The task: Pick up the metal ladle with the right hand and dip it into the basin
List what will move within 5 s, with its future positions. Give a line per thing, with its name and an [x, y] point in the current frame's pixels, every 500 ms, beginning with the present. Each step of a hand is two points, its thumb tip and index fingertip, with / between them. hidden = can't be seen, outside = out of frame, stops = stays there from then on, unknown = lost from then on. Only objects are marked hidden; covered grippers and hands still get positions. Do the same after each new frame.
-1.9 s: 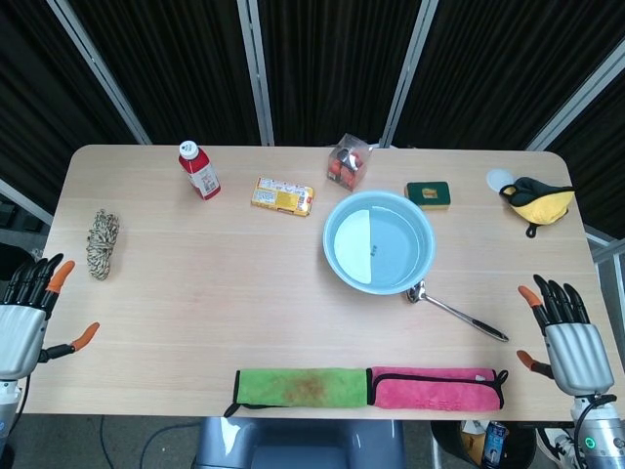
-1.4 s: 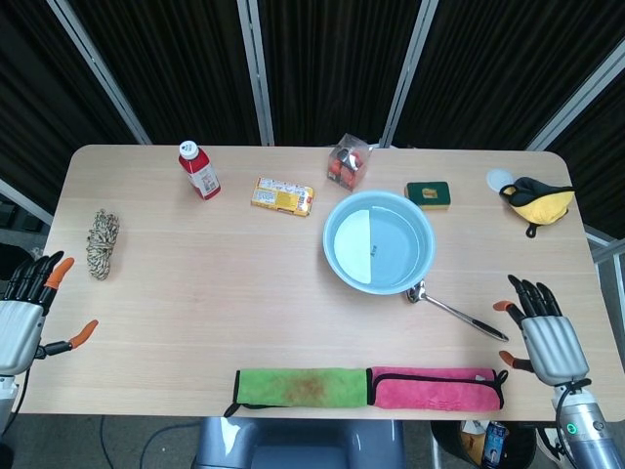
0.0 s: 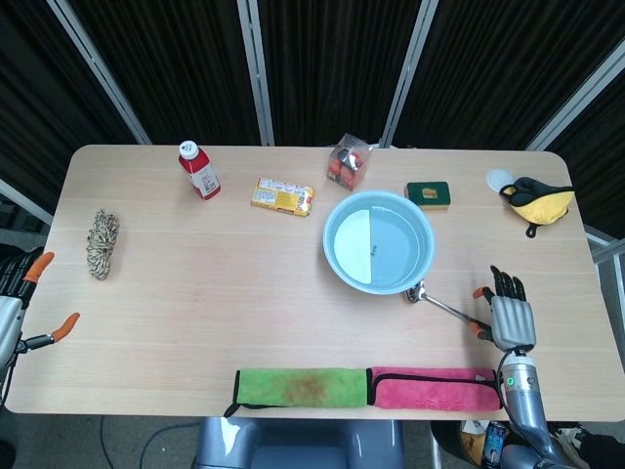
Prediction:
metal ladle: [455, 312] [455, 312] [455, 312] [455, 312] [455, 311] [455, 311] [458, 314] [465, 317] [476, 320] [496, 328] [500, 331]
left robot hand: [78, 314]/[53, 253] [81, 314]/[57, 254] [76, 313]/[51, 252] [72, 312]/[45, 251] [71, 311]/[44, 251] [69, 311]/[43, 250] [68, 311]/[41, 250] [67, 311]/[41, 249] [68, 312]/[41, 249] [69, 314]/[43, 251] [73, 316]/[47, 253]
right robot hand: [471, 324]/[474, 296] [465, 330]/[467, 305] [457, 327]/[460, 306] [455, 320]/[457, 306] [456, 316]/[456, 308] [456, 314]/[456, 310] [459, 317]/[459, 312] [465, 318]/[465, 312] [481, 322]/[479, 315] [505, 330]/[504, 323] [515, 335]/[514, 328]

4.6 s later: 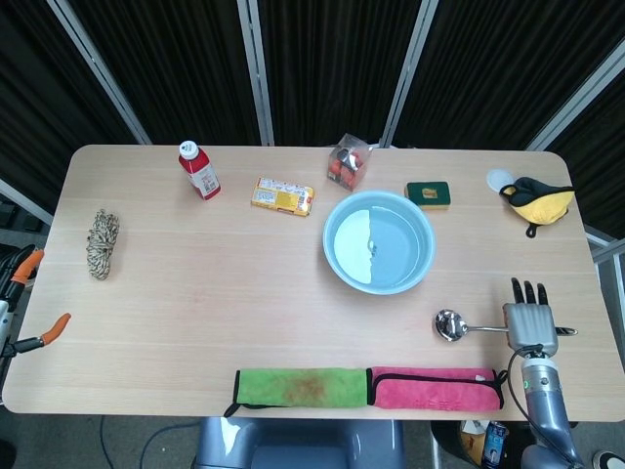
metal ladle: [501, 329] [499, 332] [500, 333] [504, 317] [478, 289] [449, 271] [434, 262] [422, 259] [405, 263] [398, 264] [402, 259]
left robot hand: [69, 315]/[43, 251] [74, 317]/[48, 253] [78, 319]/[54, 255] [83, 320]/[60, 257] [82, 316]/[59, 255] [78, 312]/[55, 252] [71, 308]/[46, 248] [68, 305]/[41, 247] stops
right robot hand: [511, 331]/[509, 324] [516, 336]/[515, 329] [522, 339]/[522, 331] [530, 324]/[530, 315] [506, 292]/[505, 284] [474, 270]/[474, 263] [458, 259]/[457, 252] [447, 255]/[446, 248] [432, 261]/[431, 254] [422, 262]/[421, 255] [428, 257]/[427, 251]

